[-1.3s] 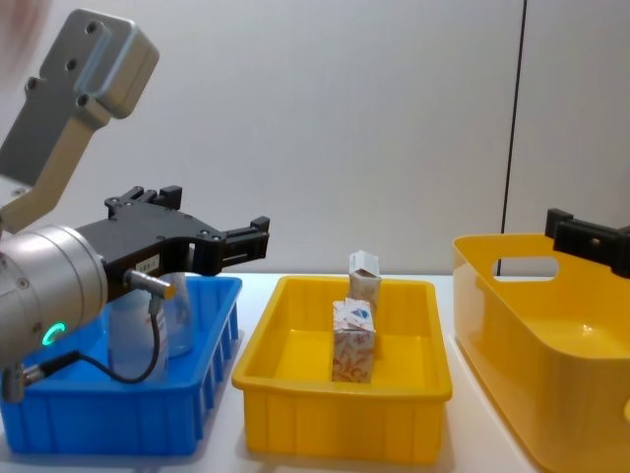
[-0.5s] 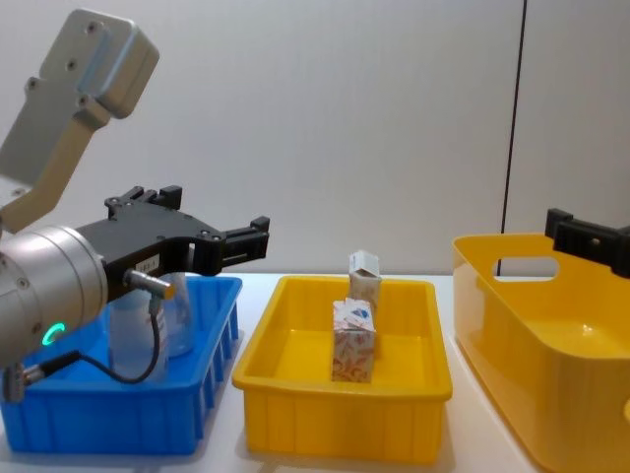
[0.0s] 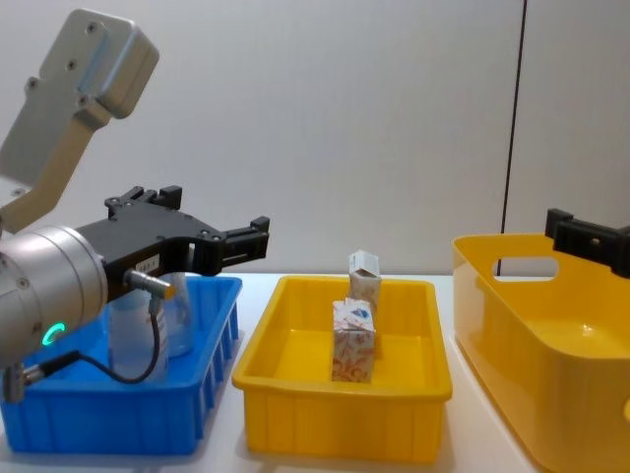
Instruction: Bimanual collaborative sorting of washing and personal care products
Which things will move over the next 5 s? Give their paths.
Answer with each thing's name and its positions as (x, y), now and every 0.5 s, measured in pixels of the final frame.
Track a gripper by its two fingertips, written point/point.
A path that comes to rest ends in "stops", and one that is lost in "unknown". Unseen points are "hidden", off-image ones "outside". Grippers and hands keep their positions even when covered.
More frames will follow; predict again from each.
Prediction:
right gripper: (554, 223)/(628, 202) (512, 229)/(590, 211) (469, 235)/(551, 219) (426, 240)/(511, 228) (379, 258)/(461, 252) (343, 279)/(418, 274) (327, 295)/(397, 287) (324, 310)/(388, 297) (333, 322)/(388, 305) (334, 321)/(385, 304) (337, 308)/(374, 295)

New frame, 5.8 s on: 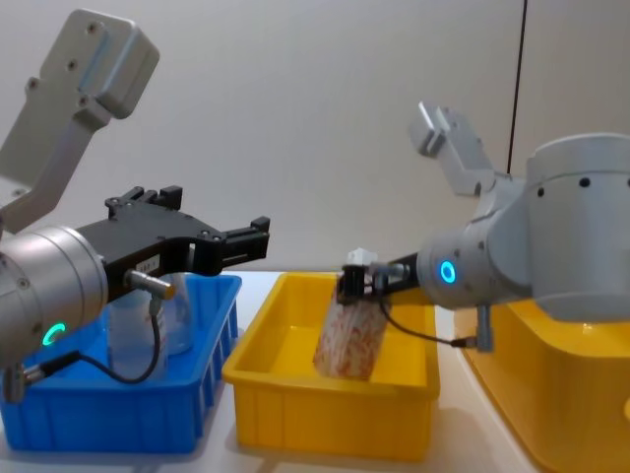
white carton with orange floral pattern: (351, 328) (376, 254) (442, 183) (552, 188) (620, 217) hidden hidden hidden hidden hidden hidden
left gripper: (173, 196)/(262, 230) (173, 196)/(262, 230) (173, 196)/(262, 230) (173, 196)/(262, 230) (173, 196)/(262, 230) (173, 196)/(262, 230) (173, 196)/(262, 230) (173, 196)/(262, 230) (173, 196)/(262, 229) (173, 195)/(261, 229) (154, 184)/(243, 216)
right gripper: (342, 289)/(356, 282) (367, 201)/(382, 195) (429, 127)/(445, 121) (536, 128)/(552, 122) (607, 159)/(626, 151) (598, 164)/(628, 155) (560, 148)/(628, 137) (519, 164)/(600, 138) (496, 184)/(578, 149) (497, 199)/(580, 164) (497, 202)/(580, 166)

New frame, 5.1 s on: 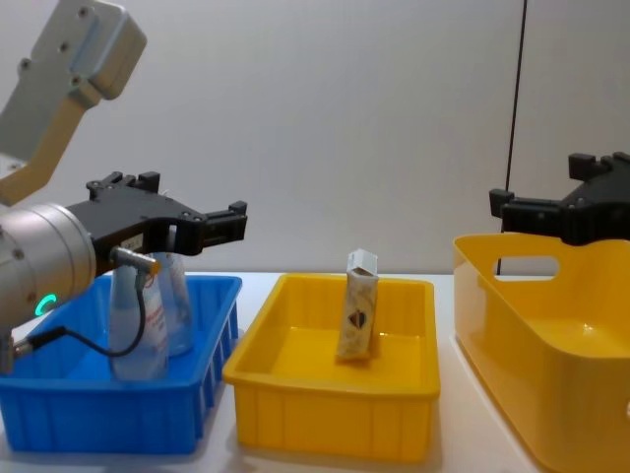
light blue and white cleanser tube: (139, 305) (139, 305) (139, 305) (139, 305) (139, 305) (142, 305) (139, 280) (160, 215) (195, 157) (265, 125) (341, 109)
left gripper: (151, 182)/(239, 214) (122, 191)/(210, 216) (94, 226)/(184, 244) (88, 258)/(176, 270) (98, 292)/(176, 296) (136, 307)/(167, 309) (132, 267)/(163, 273) (152, 200)/(183, 206) (189, 146)/(220, 150) (263, 115)/(290, 117) (342, 99)/(367, 100)

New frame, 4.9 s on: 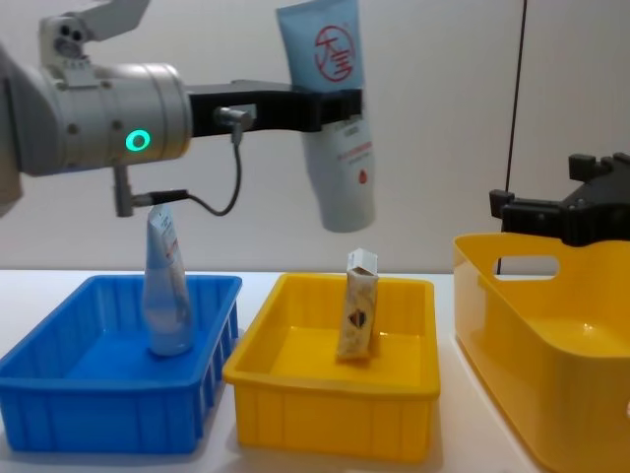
light blue and white cleanser tube: (332, 111) (377, 100) (385, 98) (392, 96) (393, 96) (393, 96) (392, 96) (421, 97) (458, 99) (494, 102) (554, 179)
left gripper: (333, 101)/(357, 102) (380, 93)/(404, 94) (388, 91)/(412, 92) (397, 89)/(421, 91) (400, 88)/(424, 90) (402, 88)/(425, 90) (403, 88)/(427, 90) (395, 85)/(432, 91) (385, 83)/(439, 92) (374, 80)/(445, 94) (374, 80)/(445, 94)
right gripper: (497, 203)/(580, 167) (494, 203)/(576, 166) (467, 187)/(546, 148) (440, 171)/(516, 131) (415, 164)/(478, 130) (389, 160)/(438, 134) (363, 156)/(399, 138) (390, 152)/(422, 137) (430, 148)/(460, 135) (470, 144)/(499, 132) (528, 158)/(559, 141)

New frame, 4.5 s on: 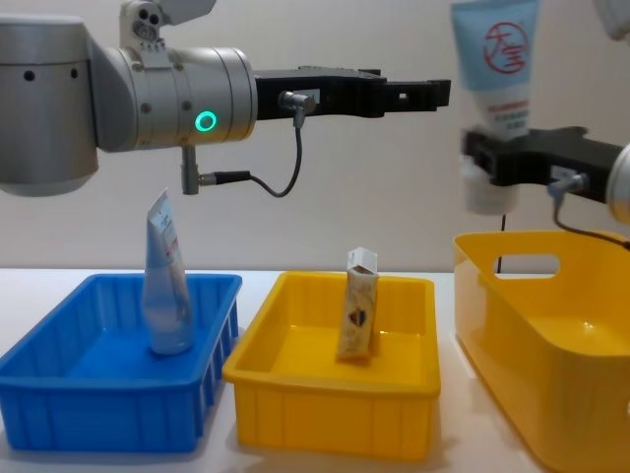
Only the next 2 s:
light blue and white cleanser tube: (494, 102) (554, 179) (614, 256) (581, 316) (573, 328)
right gripper: (470, 144)/(499, 132) (528, 158)/(559, 141) (587, 173)/(618, 151) (606, 179)/(628, 155) (610, 181)/(628, 157)

